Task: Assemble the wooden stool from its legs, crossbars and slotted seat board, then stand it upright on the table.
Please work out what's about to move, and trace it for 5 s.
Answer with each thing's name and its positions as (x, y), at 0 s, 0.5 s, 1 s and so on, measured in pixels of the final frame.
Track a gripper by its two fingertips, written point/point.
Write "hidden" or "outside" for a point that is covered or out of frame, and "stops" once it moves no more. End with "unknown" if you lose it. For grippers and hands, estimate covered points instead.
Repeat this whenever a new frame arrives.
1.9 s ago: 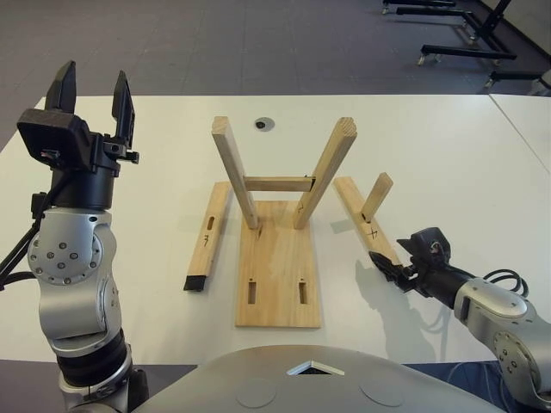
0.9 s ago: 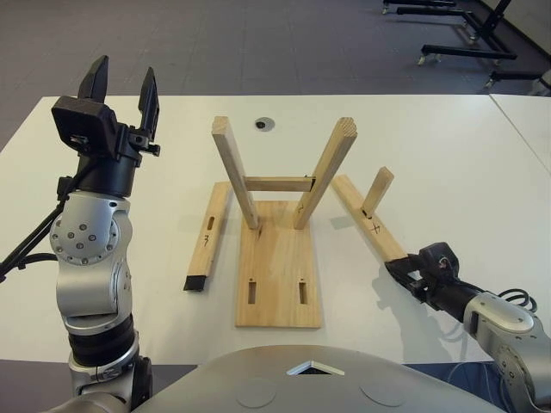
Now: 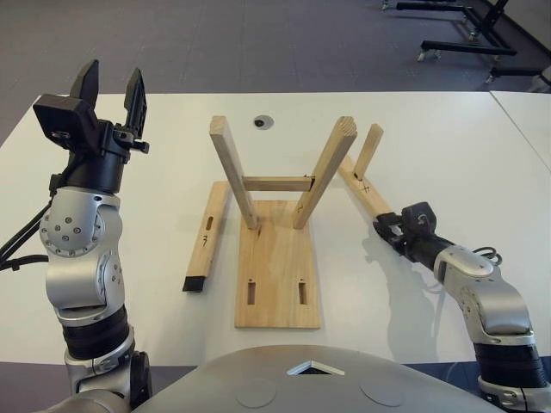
wooden leg with crossbar, marked 4: (364, 179) (359, 184) (358, 184) (371, 144) (403, 71) (416, 18) (355, 46) (294, 74) (245, 97) (241, 100) (245, 108)
left gripper: (96, 59)/(138, 67) (100, 60)/(141, 69) (111, 52)/(152, 64) (132, 46)/(165, 62) (169, 33)/(188, 56) (203, 22)/(209, 51) (222, 23)/(227, 50) (241, 23)/(244, 49) (255, 25)/(258, 51) (252, 35)/(256, 64) (257, 63)/(263, 98)
right gripper: (374, 223)/(387, 213) (354, 219)/(384, 210) (350, 209)/(374, 203) (365, 171)/(390, 161) (393, 102)/(422, 81) (409, 57)/(439, 26) (373, 108)/(395, 71) (337, 158)/(350, 116) (306, 197)/(313, 152) (296, 194)/(302, 150) (336, 199)/(326, 149)

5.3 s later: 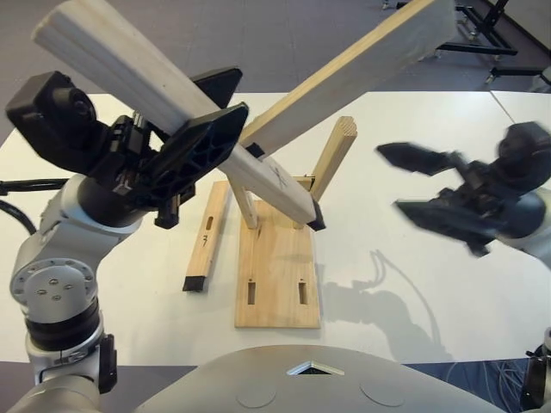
wooden leg with crossbar, marked 4: (228, 112) (239, 216) (241, 238) (242, 260) (238, 265) (241, 262) (242, 269) (242, 278) (242, 287) stops
left gripper: (240, 70)/(247, 105) (247, 193)/(262, 223) (252, 216)/(262, 250) (257, 240)/(263, 276) (252, 248)/(256, 285) (255, 245)/(257, 280) (254, 254)/(257, 291) (253, 263)/(256, 308) (244, 267)/(245, 337) (219, 255)/(226, 321) (192, 229)/(217, 269)
right gripper: (394, 203)/(376, 148) (456, 102)/(430, 79) (430, 117)/(408, 92) (405, 132)/(387, 106) (400, 132)/(383, 107) (387, 138)/(372, 109) (382, 141)/(367, 113) (378, 144)/(363, 116) (376, 147)/(363, 118) (373, 150)/(362, 121) (366, 158)/(358, 128)

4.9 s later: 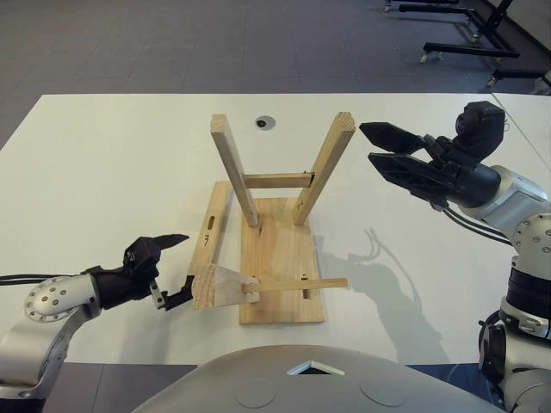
slotted wooden leg, marked 3: (208, 235) (207, 235) (202, 230) (186, 214) (164, 194) (207, 98) (327, 86) (352, 90) (353, 95) (355, 101) (379, 125)
left gripper: (189, 237)/(209, 285) (195, 229)/(226, 258) (187, 232)/(213, 249) (169, 222)/(191, 230) (149, 207)/(170, 211) (182, 121)/(211, 143) (258, 131)/(282, 166) (276, 137)/(299, 172) (278, 140)/(300, 175) (280, 145)/(300, 180) (250, 139)/(266, 181)
right gripper: (368, 156)/(359, 126) (360, 166)/(355, 135) (354, 173)/(352, 142) (378, 150)/(372, 122) (424, 107)/(407, 86) (429, 62)/(395, 38) (372, 59)/(333, 20) (346, 91)/(306, 41) (335, 91)/(304, 48) (326, 82)/(305, 51) (343, 117)/(329, 87)

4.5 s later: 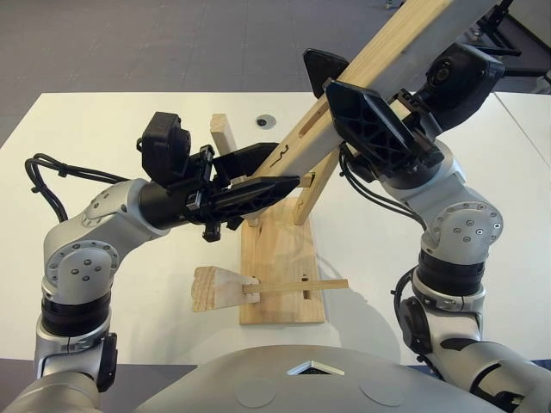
wooden leg with crossbar, marked 4: (242, 288) (242, 288) (242, 287) (242, 286) (241, 283) (236, 276) (227, 274) (222, 279) (216, 280) (216, 277) (220, 275)
slotted wooden leg, marked 3: (355, 101) (379, 125) (404, 149) (420, 183) (406, 239) (407, 228) (380, 242) (358, 257) (352, 262) (360, 257) (382, 250)
left gripper: (280, 145)/(300, 180) (250, 139)/(266, 181) (220, 133)/(231, 183) (203, 145)/(209, 202) (230, 212)/(237, 274) (233, 221)/(251, 274) (221, 207)/(232, 257) (219, 199)/(224, 247) (218, 199)/(222, 245) stops
right gripper: (326, 82)/(305, 51) (343, 117)/(329, 87) (360, 152)/(354, 123) (371, 197)/(370, 168) (368, 259)/(358, 227) (370, 248)/(360, 217) (340, 261)/(334, 226) (316, 276)/(314, 240) (310, 280)/(310, 245) (321, 272)/(320, 240) (345, 262)/(342, 232)

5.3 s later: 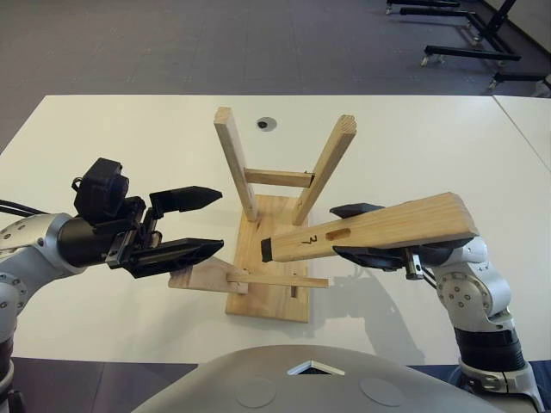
wooden leg with crossbar, marked 4: (221, 275) (226, 277) (230, 277) (233, 276) (239, 277) (256, 279) (299, 262) (308, 266) (308, 267) (312, 267) (319, 272)
slotted wooden leg, marked 3: (377, 230) (398, 244) (395, 264) (389, 268) (390, 267) (399, 264) (420, 251) (427, 255) (428, 261) stops
wooden seat board with two legs: (275, 225) (276, 224) (275, 224) (276, 224) (279, 224) (290, 225) (308, 214) (318, 218) (318, 218) (318, 218) (322, 221)
left gripper: (222, 194)/(224, 243) (224, 195)/(229, 245) (226, 194)/(232, 244) (229, 193)/(236, 244) (233, 195)/(241, 246) (238, 200)/(247, 252) (235, 201)/(247, 248) (237, 202)/(250, 248) (240, 202)/(252, 248) (247, 204)/(260, 250) (251, 204)/(265, 249)
right gripper: (332, 247)/(330, 210) (353, 267)/(347, 230) (351, 286)/(345, 250) (347, 288)/(342, 253) (348, 288)/(343, 253) (356, 285)/(350, 251) (379, 270)/(374, 238) (385, 274)/(378, 243) (384, 281)/(378, 248) stops

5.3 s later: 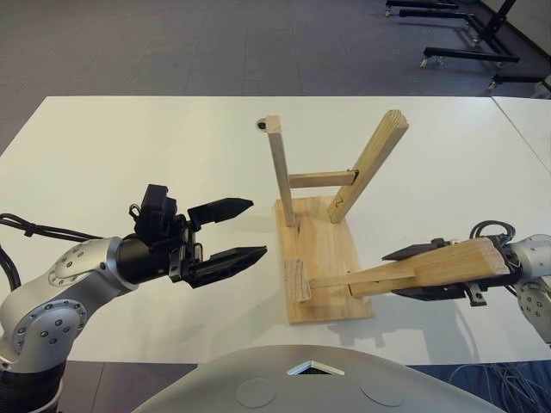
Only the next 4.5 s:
wooden leg with crossbar, marked 4: (321, 280) (321, 297) (319, 295) (316, 289) (313, 293) (310, 301) (308, 305) (307, 310) (305, 316) (304, 317)
slotted wooden leg, marked 3: (434, 268) (435, 276) (439, 277) (441, 277) (438, 281) (432, 284) (429, 288) (429, 294) (429, 301) (429, 304)
wooden seat board with two legs: (325, 226) (325, 234) (325, 235) (325, 235) (324, 235) (322, 236) (320, 236) (320, 238) stops
left gripper: (253, 202)/(267, 249) (286, 183)/(297, 223) (316, 187)/(322, 228) (328, 197)/(332, 239) (331, 201)/(334, 244) (335, 206)/(336, 251) (339, 220)/(341, 264) (347, 246)/(349, 291) (356, 264)/(358, 313) (350, 265)/(355, 310)
right gripper: (391, 291)/(382, 258) (392, 300)/(382, 266) (394, 302)/(383, 267) (395, 303)/(384, 267) (392, 306)/(382, 270) (387, 308)/(378, 272) (384, 310)/(375, 274) (384, 316)/(375, 279) (383, 322)/(375, 285) (383, 324)/(376, 286)

